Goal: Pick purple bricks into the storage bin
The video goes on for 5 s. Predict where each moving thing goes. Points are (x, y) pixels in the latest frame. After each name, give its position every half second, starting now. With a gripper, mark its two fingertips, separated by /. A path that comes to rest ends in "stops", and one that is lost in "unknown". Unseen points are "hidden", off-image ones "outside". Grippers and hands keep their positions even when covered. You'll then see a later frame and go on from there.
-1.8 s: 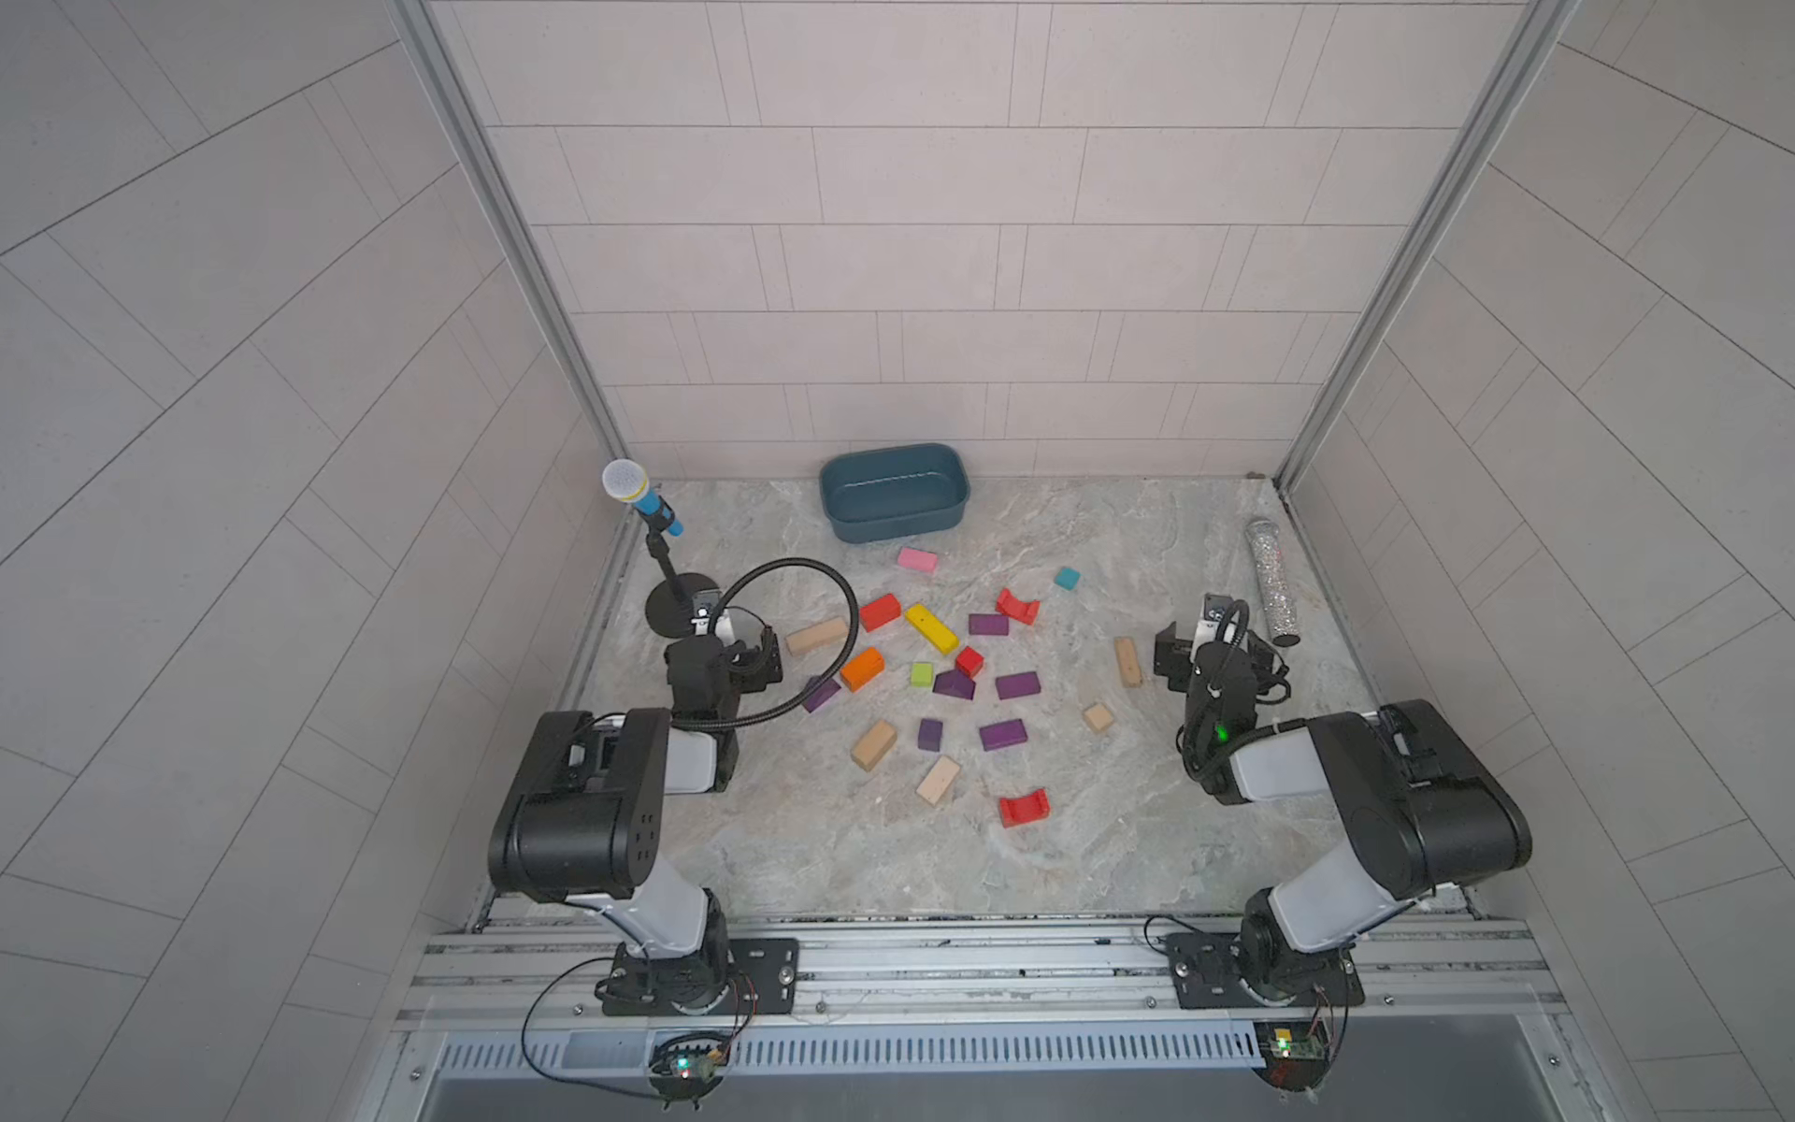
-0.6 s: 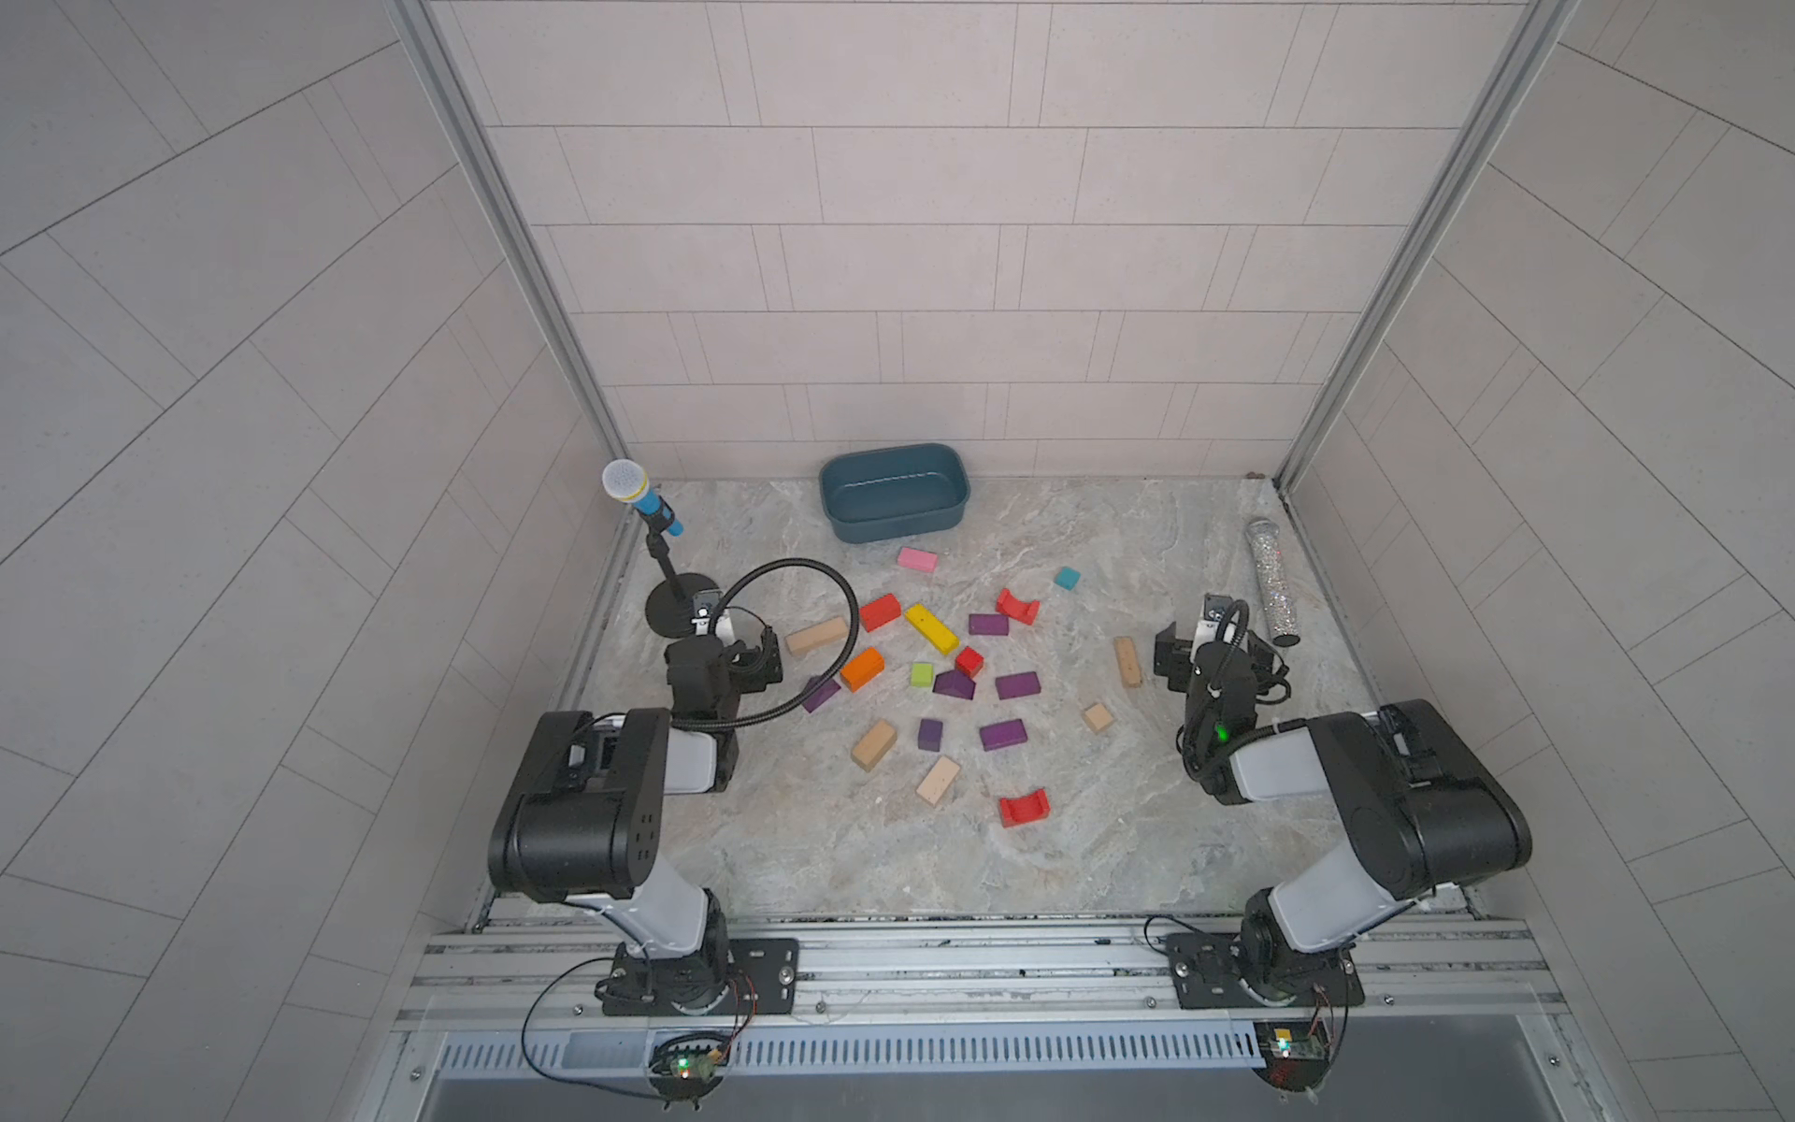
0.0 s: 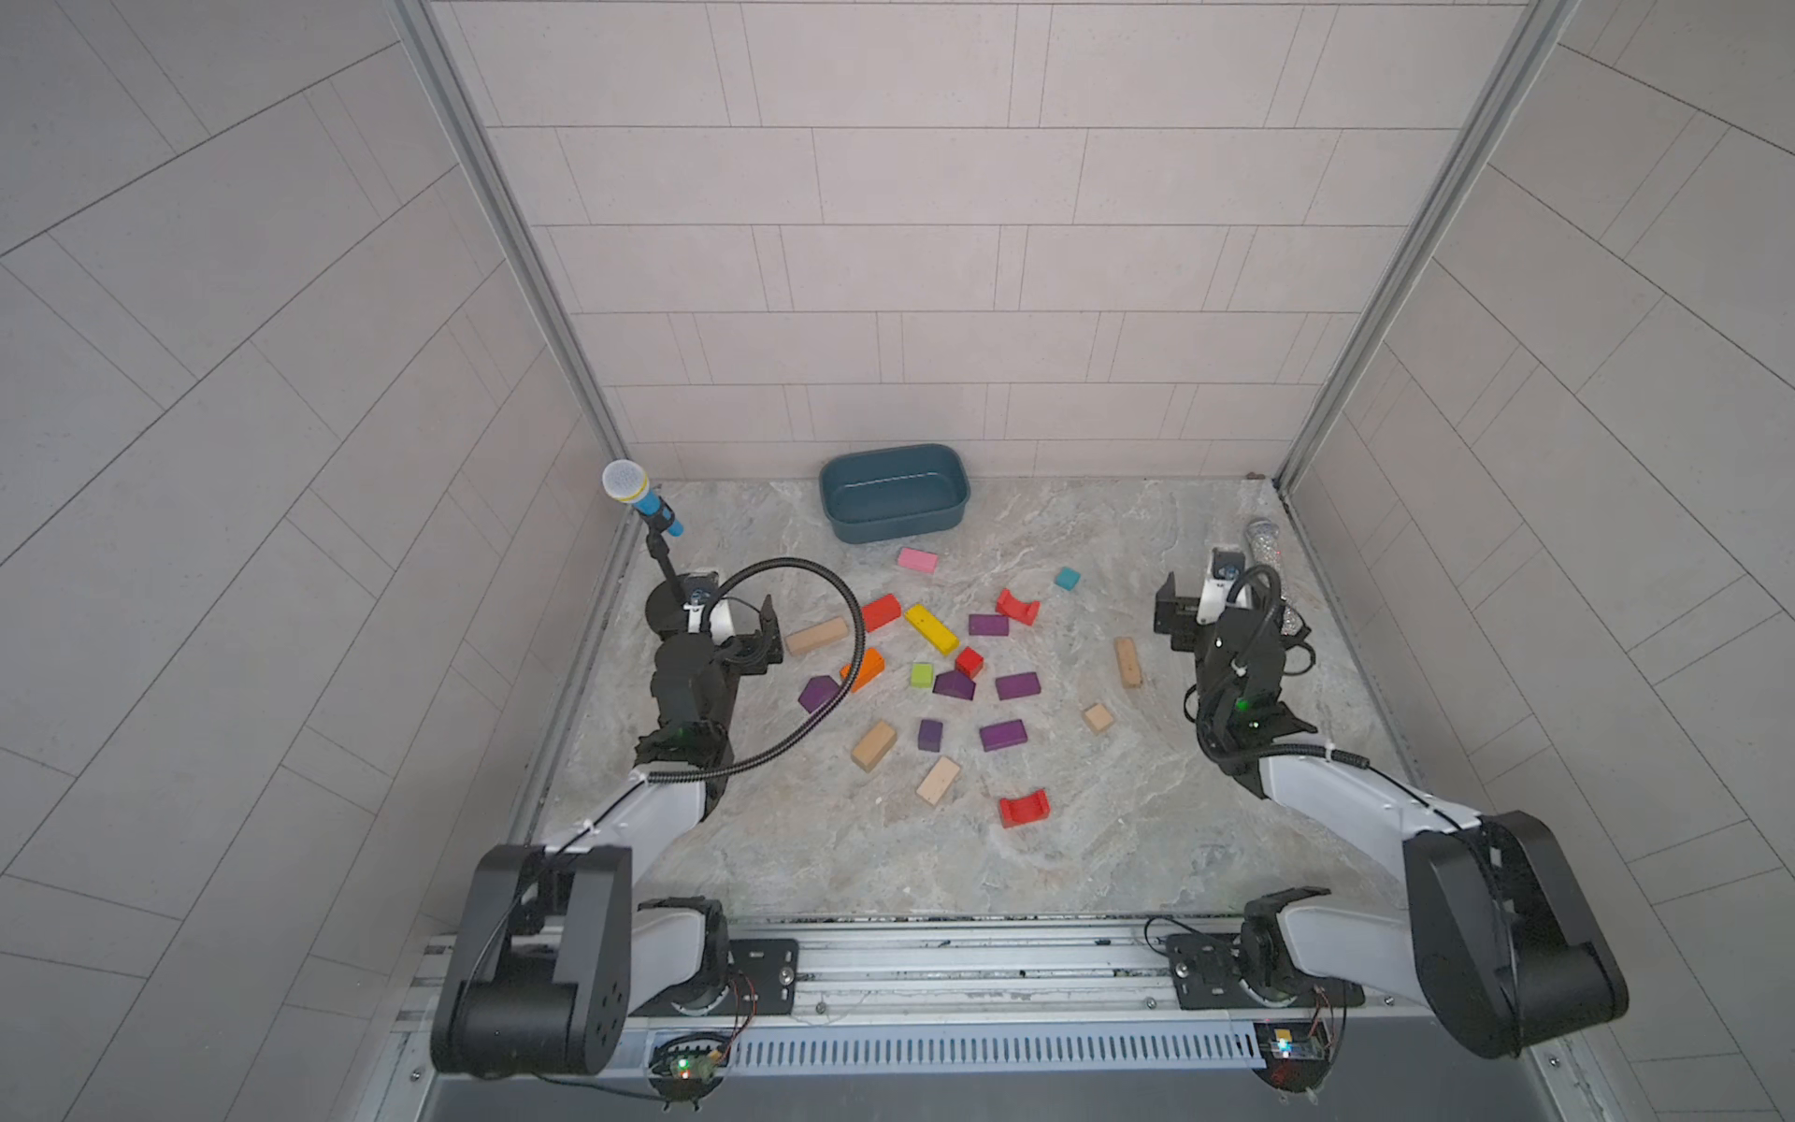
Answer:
teal storage bin: (895, 491) (895, 491) (895, 491) (892, 496) (900, 493) (908, 490) (958, 461) (1000, 474) (1000, 515) stops
left gripper: (707, 597)/(768, 595) (766, 611)/(833, 620) (782, 637)/(847, 645) (780, 642)/(844, 651) (776, 653)/(841, 661) stops
right gripper: (1170, 575)/(1231, 578) (990, 424)/(1004, 449) (948, 499)/(956, 519) (951, 488)/(956, 496) (963, 491)/(968, 500) (976, 495)/(979, 503) (1024, 482)/(1028, 488) (1062, 500)/(1067, 504) (1060, 538)/(1066, 541) stops

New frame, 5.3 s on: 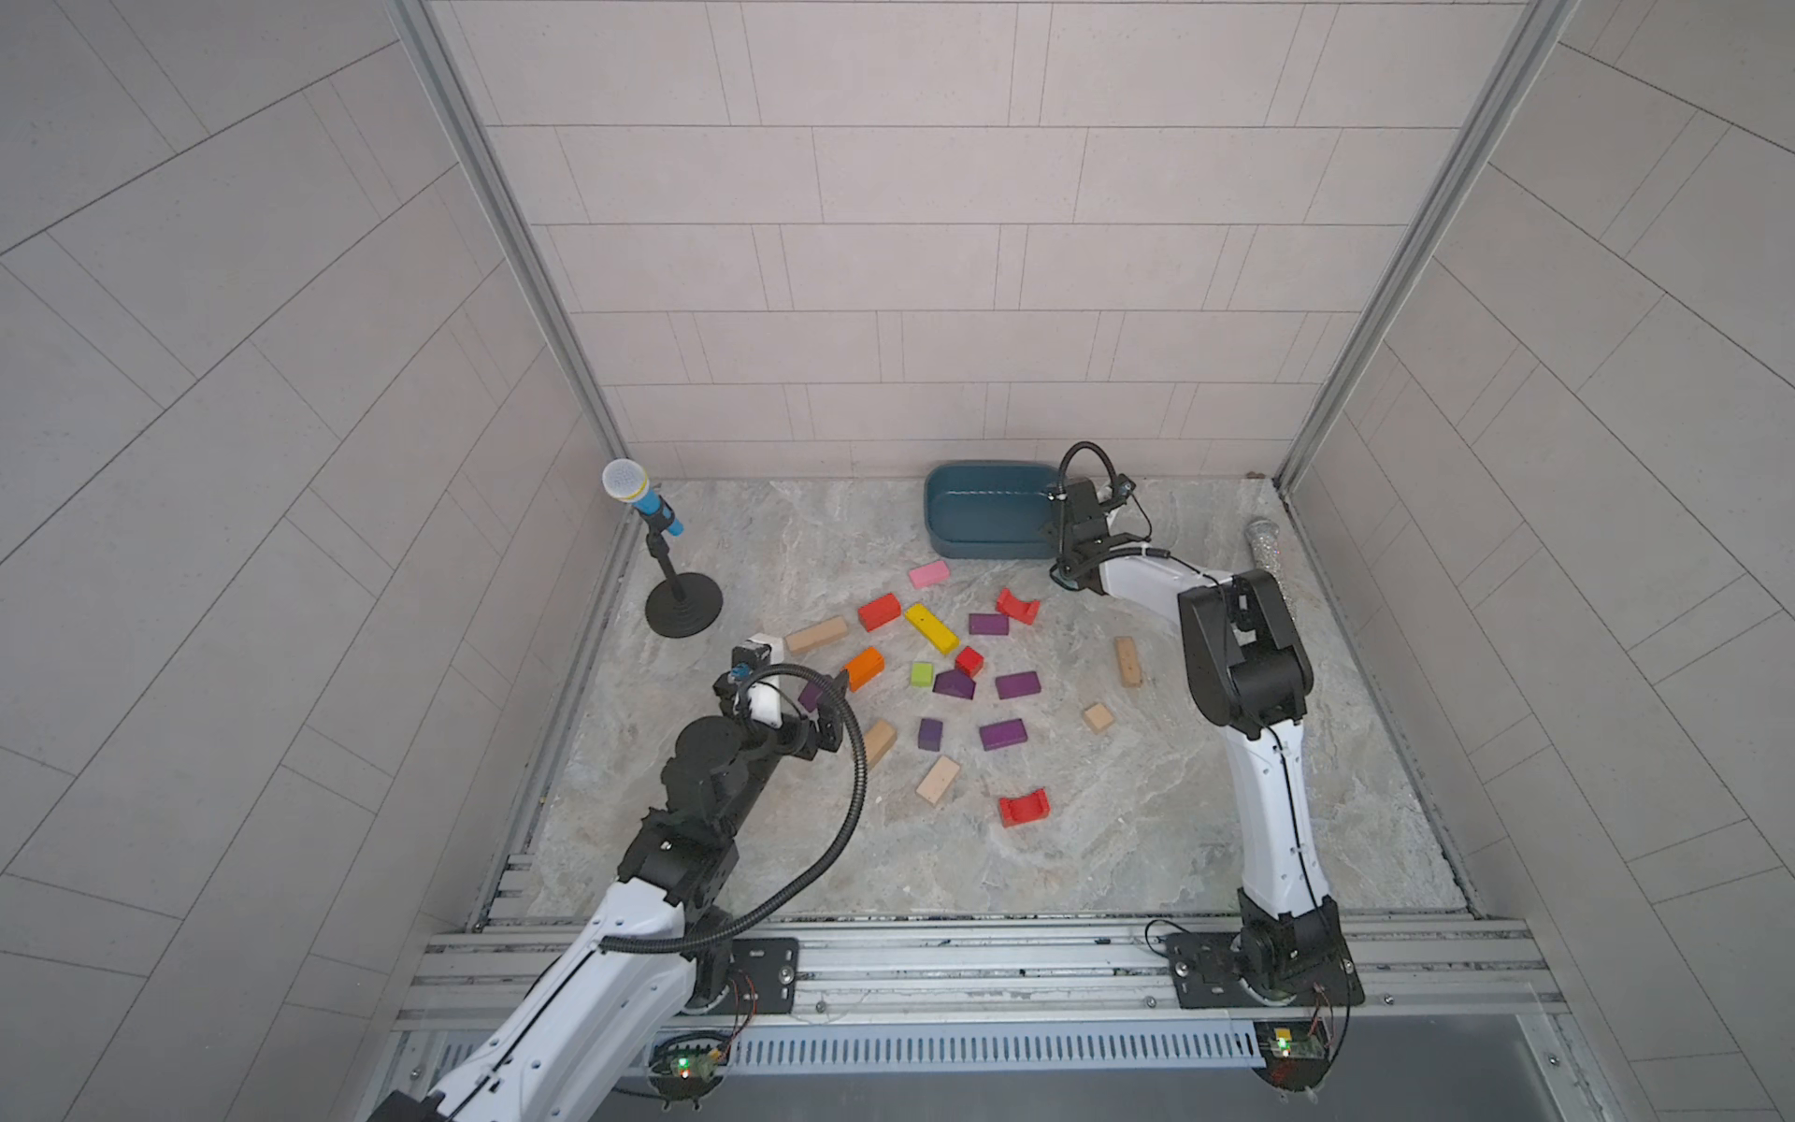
left gripper: (780, 662)/(844, 673) (777, 662)/(844, 673) (777, 662)/(841, 670) (774, 660)/(841, 668) (771, 673)/(839, 682) (749, 689)/(818, 694) (742, 700)/(812, 704) (760, 704)/(830, 712) stops
right gripper: (1057, 533)/(1063, 536) (1053, 546)/(1059, 549) (1049, 564)/(1055, 567) (1044, 561)/(1059, 565) (1010, 513)/(1035, 539) (905, 645)/(942, 658) (833, 717)/(877, 726) (813, 701)/(853, 718) (802, 696)/(839, 715) stops

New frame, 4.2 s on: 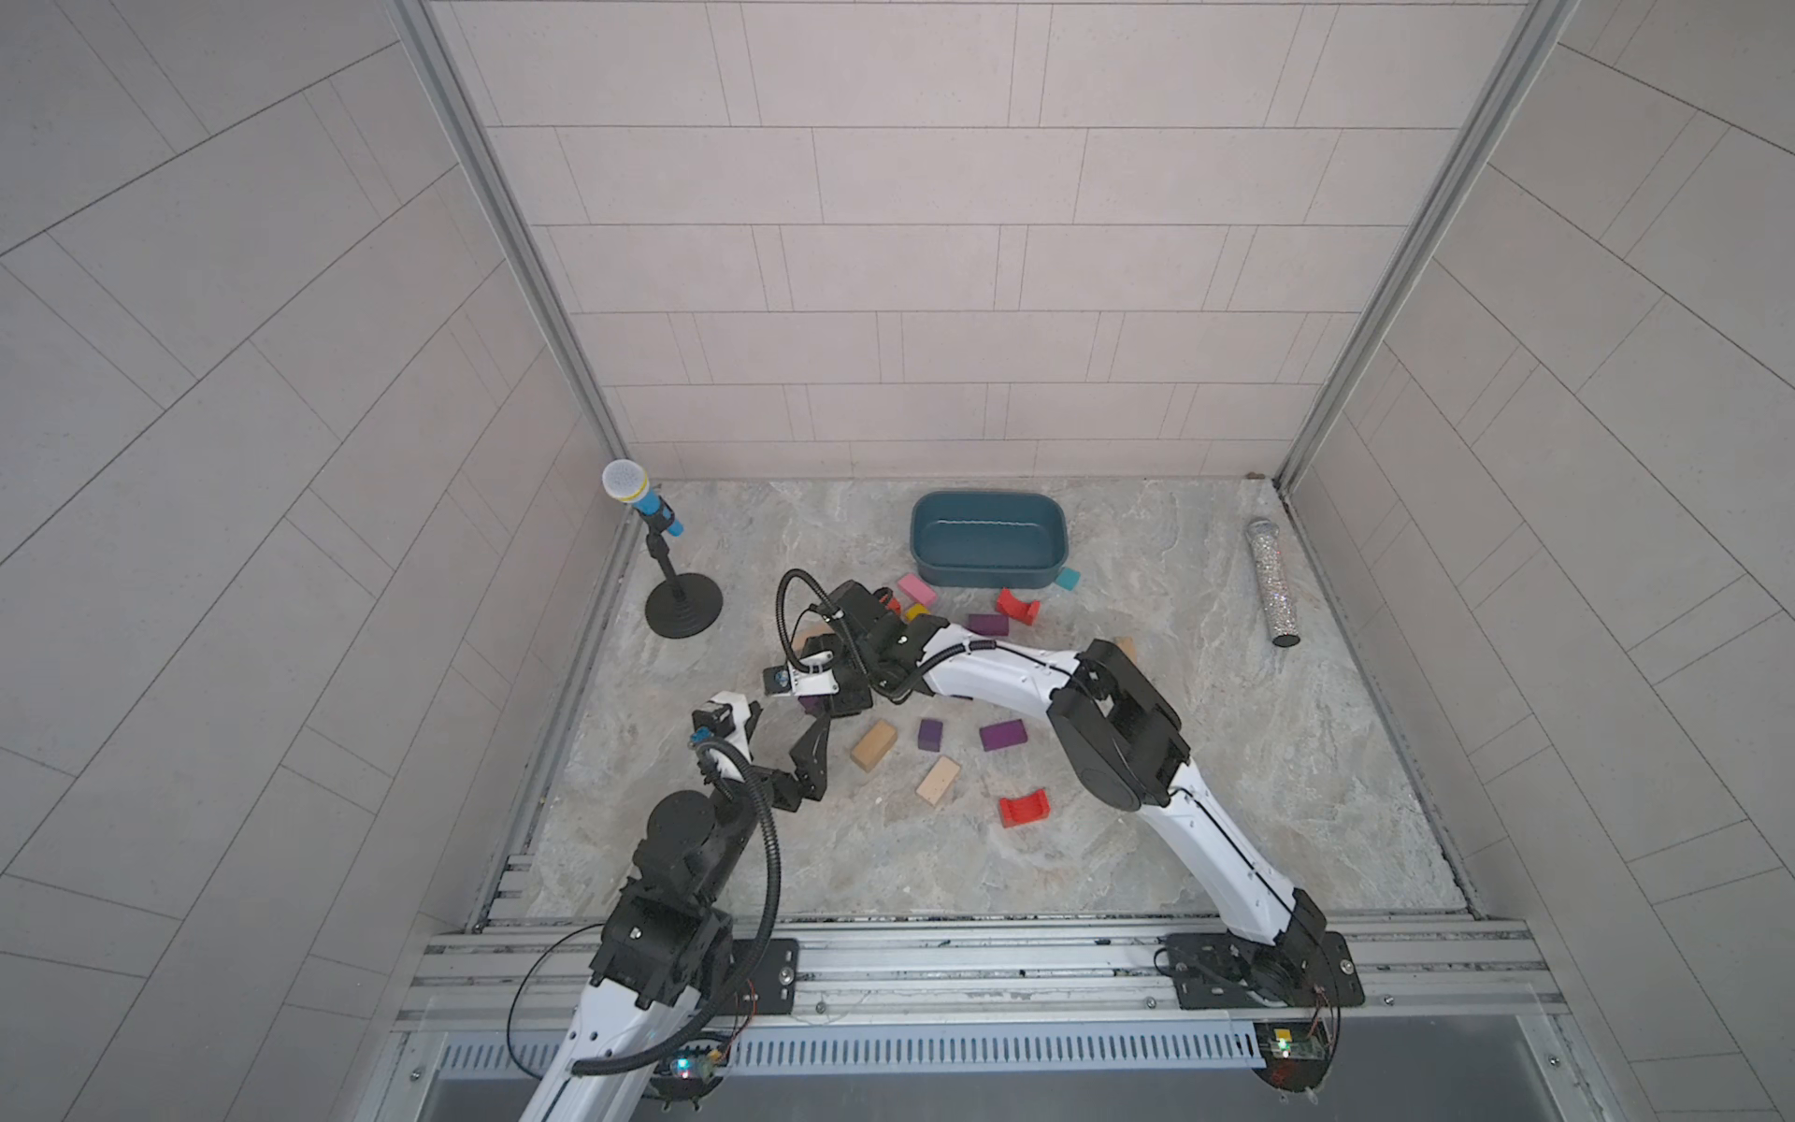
purple brick: (819, 690) (819, 690) (819, 690) (822, 687) hidden hidden (940, 505) (949, 521) (954, 533) stops
right gripper: (805, 696)/(836, 712) (807, 693)/(834, 709) (809, 690)/(832, 706) (813, 684)/(833, 701) (846, 681)/(865, 697) (892, 626)/(911, 640) (932, 541)/(949, 555) (946, 523)/(963, 537) (948, 526)/(968, 542) (948, 527)/(973, 547) (961, 525)/(977, 554)

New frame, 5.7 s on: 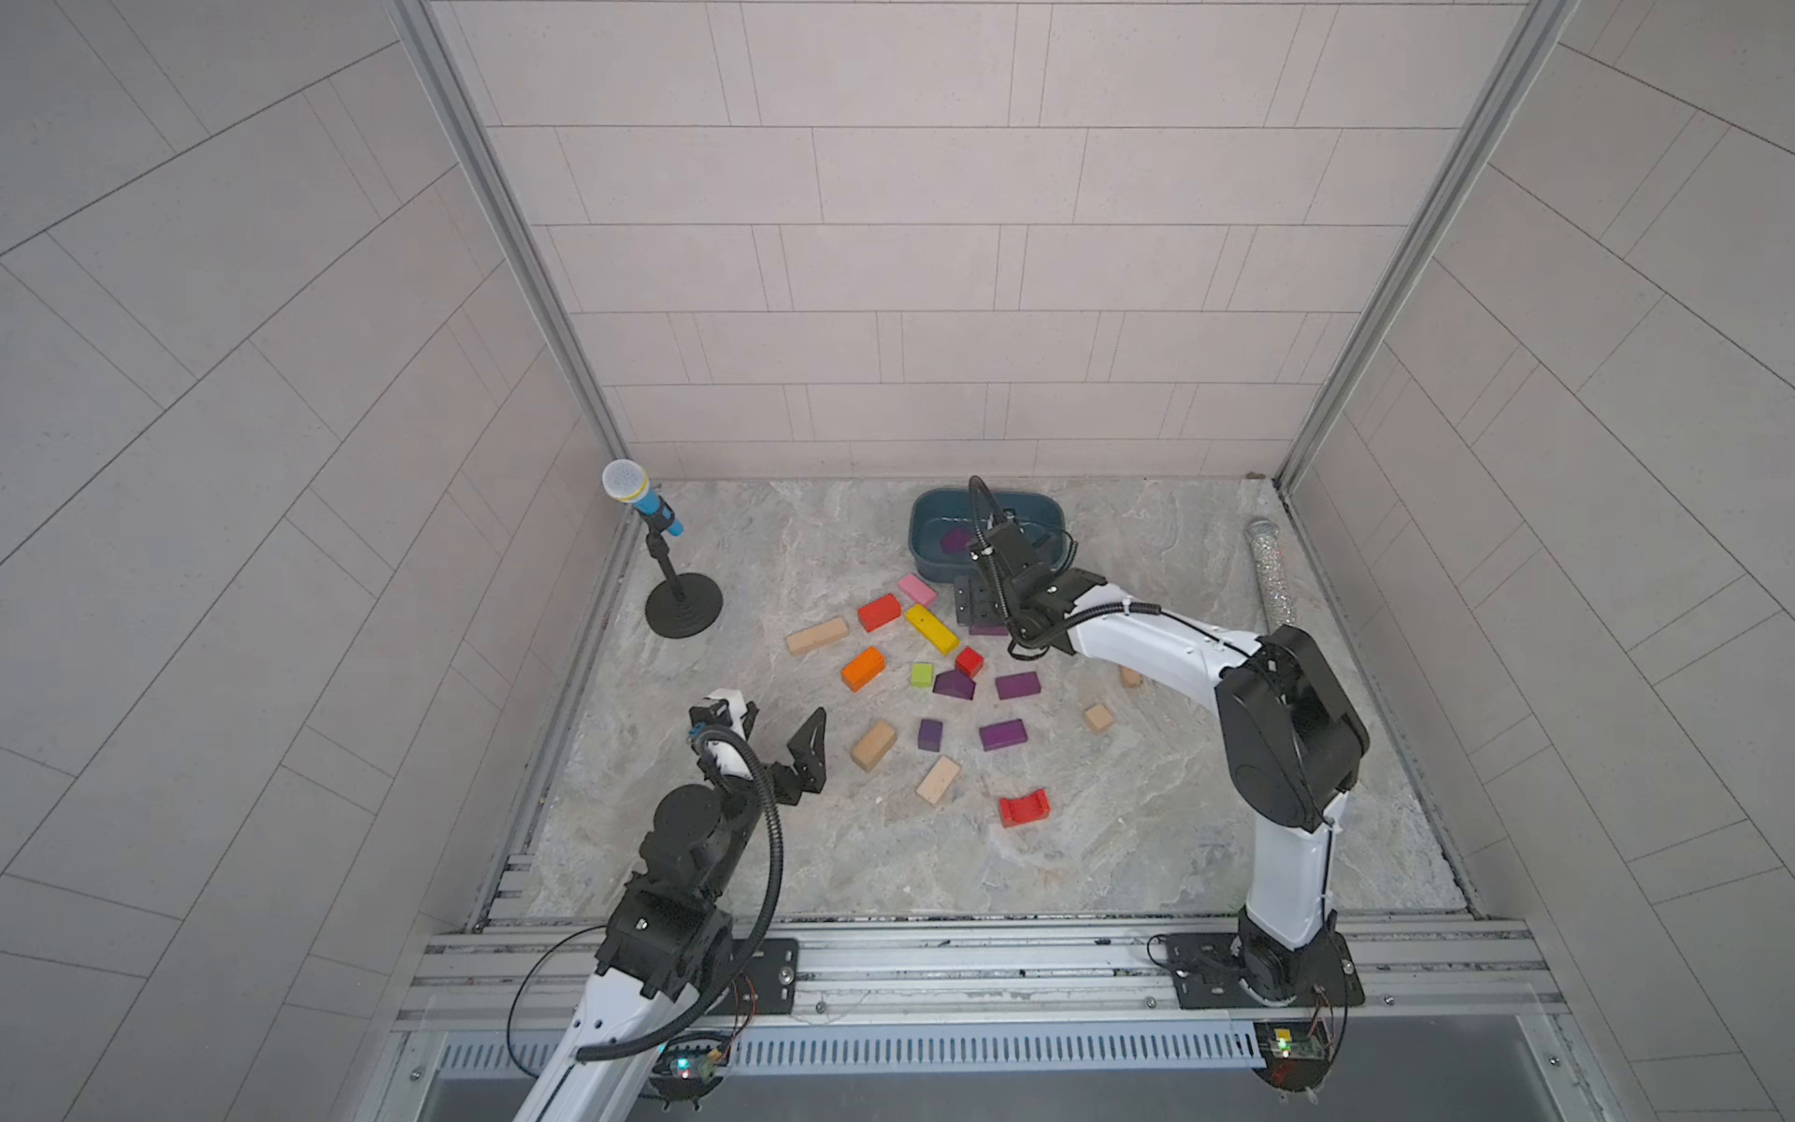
right gripper: (959, 592)/(968, 628) (948, 611)/(956, 648) (951, 611)/(959, 648) (959, 617)/(965, 640) (961, 617)/(967, 640) (965, 603)/(970, 626) (956, 522)/(962, 544) stops

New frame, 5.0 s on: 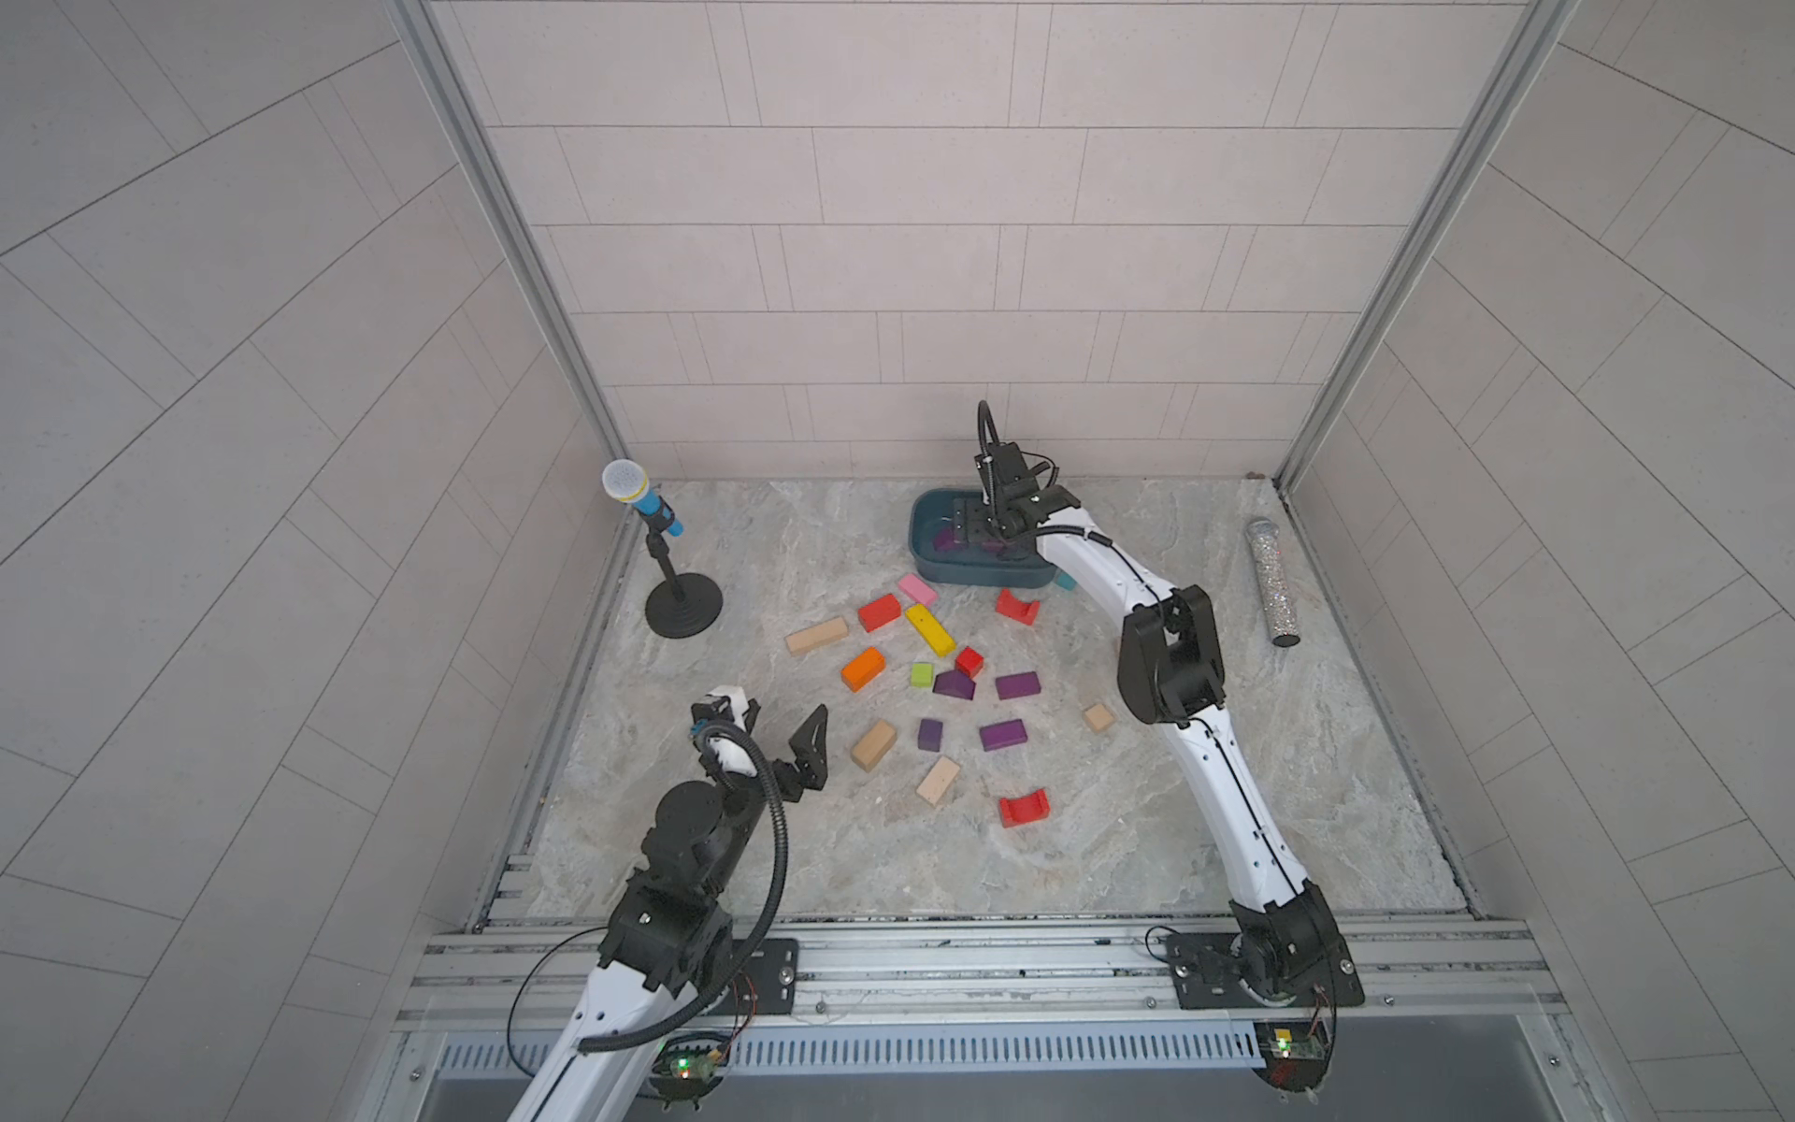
right gripper: (962, 516)/(970, 550) (972, 529)/(980, 563) (990, 626)/(999, 665) (990, 657)/(999, 696) (989, 672)/(1000, 706) (994, 679)/(1002, 704) (998, 679)/(1004, 704) (992, 622)/(1000, 647) (1003, 519)/(1010, 544) (993, 503)/(999, 526) (988, 513)/(994, 536)

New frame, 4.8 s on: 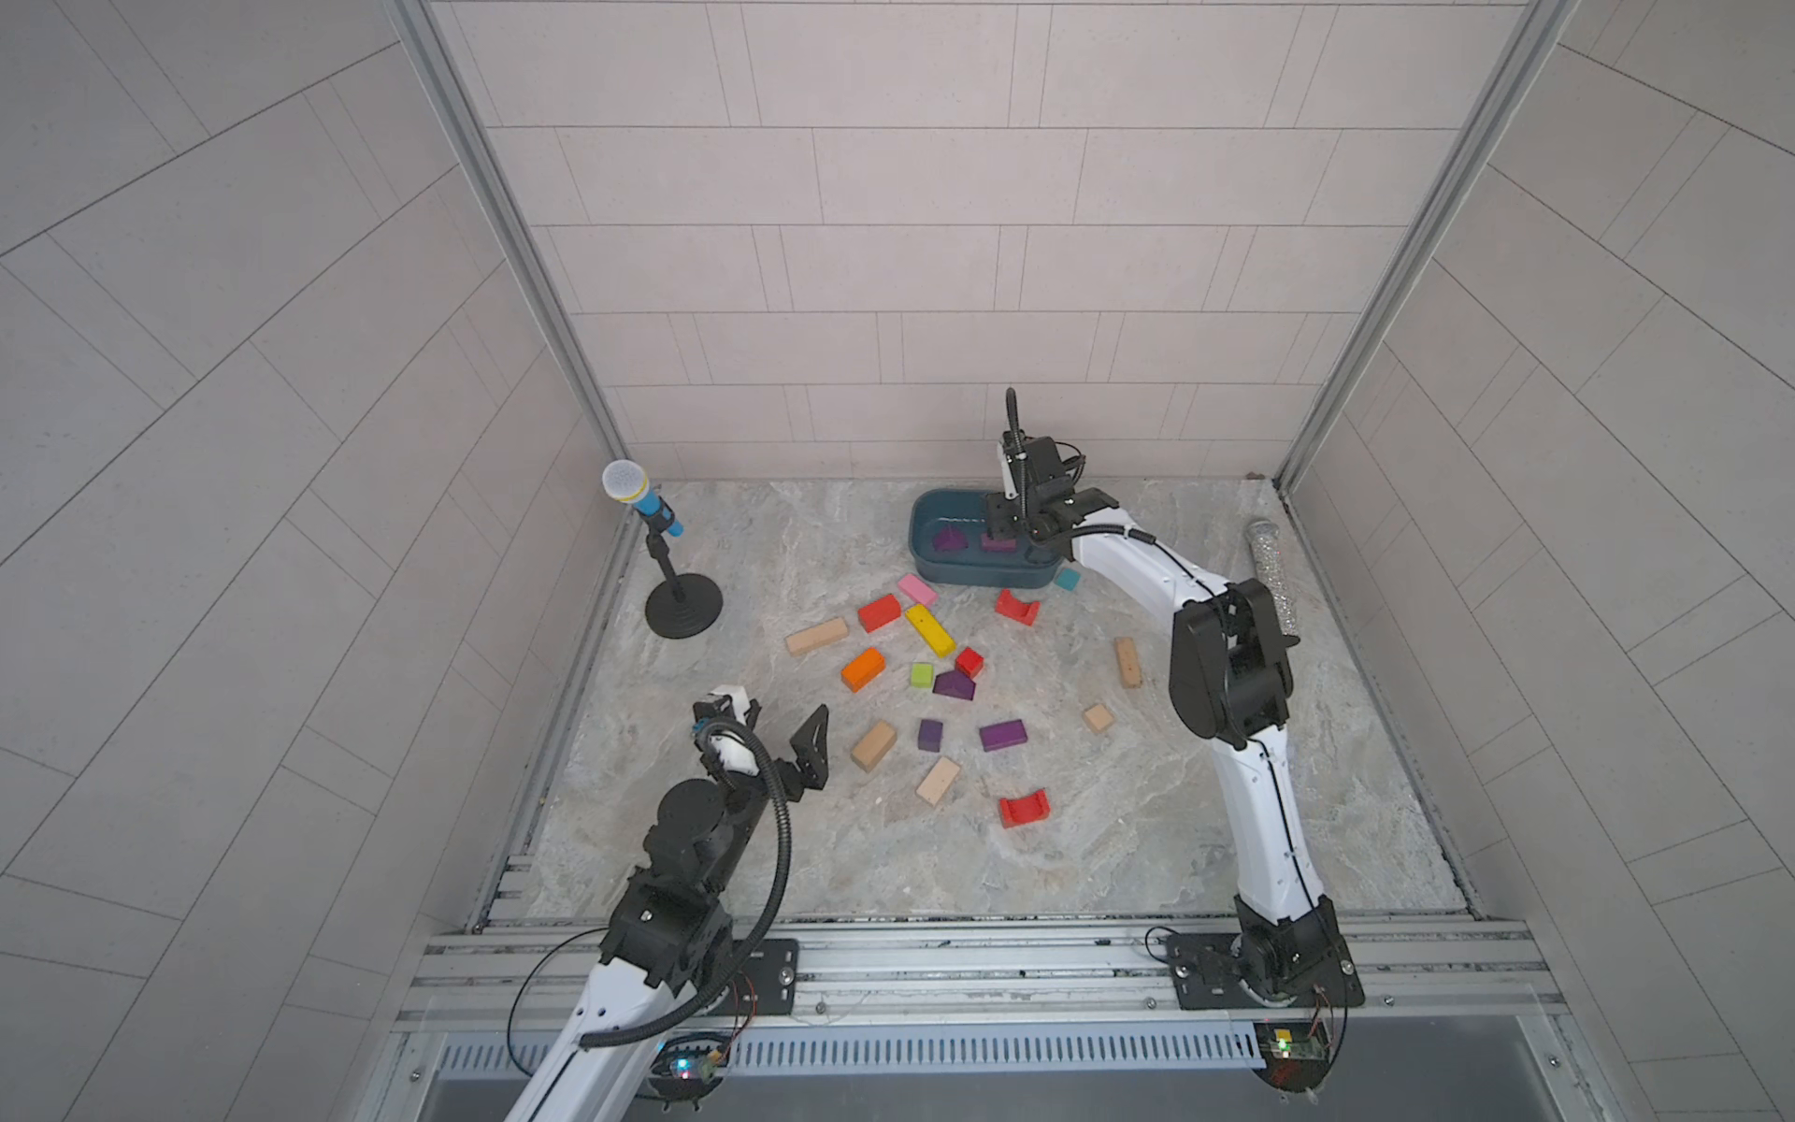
right gripper: (987, 508)/(993, 530) (990, 522)/(996, 544) (993, 519)/(999, 547) (991, 498)/(999, 532) (986, 541)/(999, 580) (981, 636)/(997, 673) (981, 708)/(998, 749) (977, 715)/(994, 755) (976, 718)/(993, 755) (972, 730)/(989, 762) (974, 733)/(989, 764)

